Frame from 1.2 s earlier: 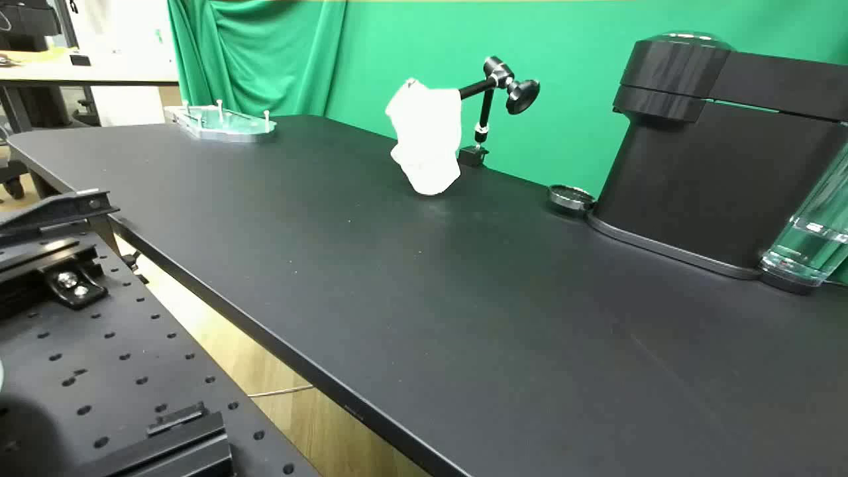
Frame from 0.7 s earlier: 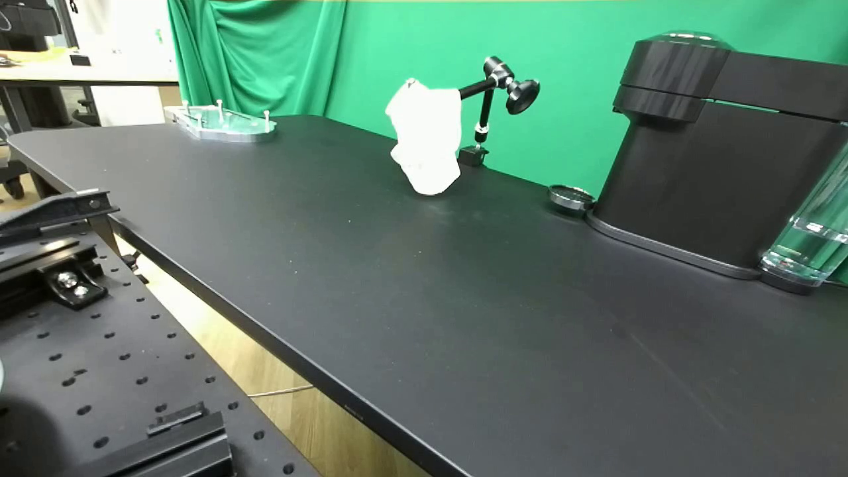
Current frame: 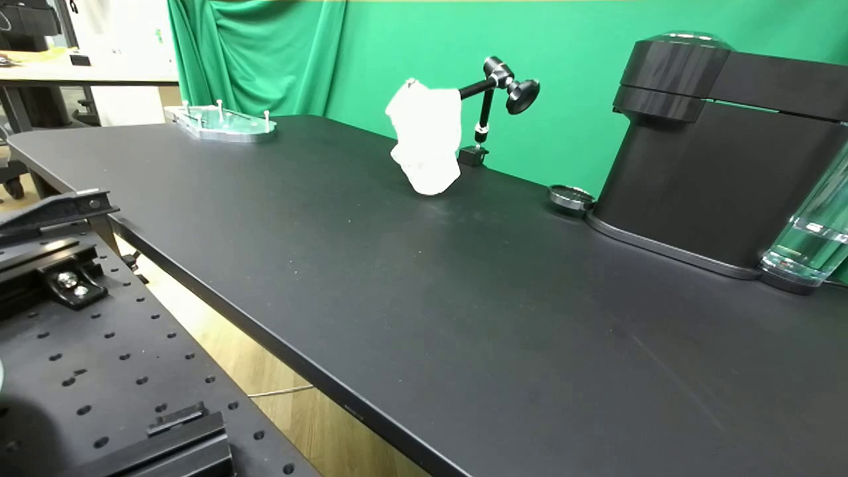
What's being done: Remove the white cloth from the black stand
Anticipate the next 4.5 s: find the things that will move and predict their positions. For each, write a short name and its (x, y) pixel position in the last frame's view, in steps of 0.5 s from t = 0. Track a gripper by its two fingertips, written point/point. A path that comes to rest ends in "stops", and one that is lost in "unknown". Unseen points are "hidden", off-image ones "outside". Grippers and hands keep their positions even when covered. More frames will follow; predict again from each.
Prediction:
white cloth: (427, 135) (427, 135) (427, 135) (427, 135) (427, 135) (425, 135) (423, 135) (421, 135) (376, 147) (328, 160)
black robot gripper: outside outside (419, 17)/(477, 27) (414, 39)/(461, 51) (415, 70)/(454, 84) (415, 77)/(444, 88) (415, 79)/(433, 88) (415, 82)/(422, 87) (373, 86)/(383, 91) (328, 90)/(341, 95)

